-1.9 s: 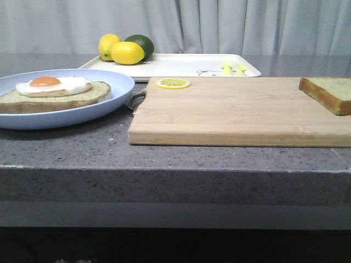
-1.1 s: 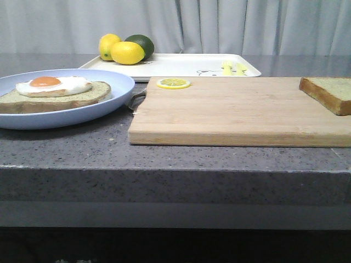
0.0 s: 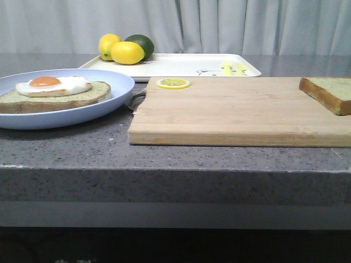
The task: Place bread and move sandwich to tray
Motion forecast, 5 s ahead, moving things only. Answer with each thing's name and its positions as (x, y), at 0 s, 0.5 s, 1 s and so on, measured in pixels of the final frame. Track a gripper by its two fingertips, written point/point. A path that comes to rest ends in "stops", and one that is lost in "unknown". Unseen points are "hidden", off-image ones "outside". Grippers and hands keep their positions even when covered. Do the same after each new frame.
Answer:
plain bread slice: (336, 95) (336, 95) (336, 95) (336, 95) (336, 95) (336, 95) (336, 95) (335, 95) (326, 83) (293, 39) (220, 14)

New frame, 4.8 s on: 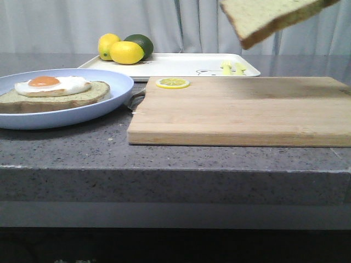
plain bread slice: (274, 14) (148, 13) (47, 20) (44, 50) (45, 70) (49, 74) stops
right gripper: outside outside outside outside (84, 41)/(105, 53) (108, 28)/(135, 43) outside outside outside outside outside

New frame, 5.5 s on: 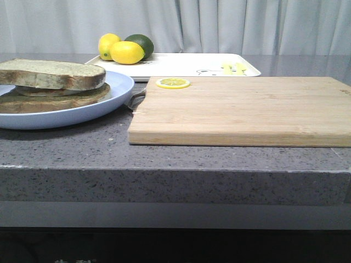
plain bread slice: (49, 75) (49, 75) (58, 47) (96, 21) (108, 42) (114, 46) stops
light blue plate: (56, 100) (56, 100) (66, 74) (102, 42) (111, 61) (116, 65) stops
bread slice with egg topping: (54, 99) (54, 99) (61, 74) (102, 40) (113, 59) (117, 61) stops
fried egg: (53, 87) (53, 87) (62, 63) (102, 33) (112, 53) (116, 54) stops
left gripper: outside outside outside (57, 44)/(43, 50) (69, 57)/(60, 64) (73, 41)/(60, 57) outside outside outside outside outside

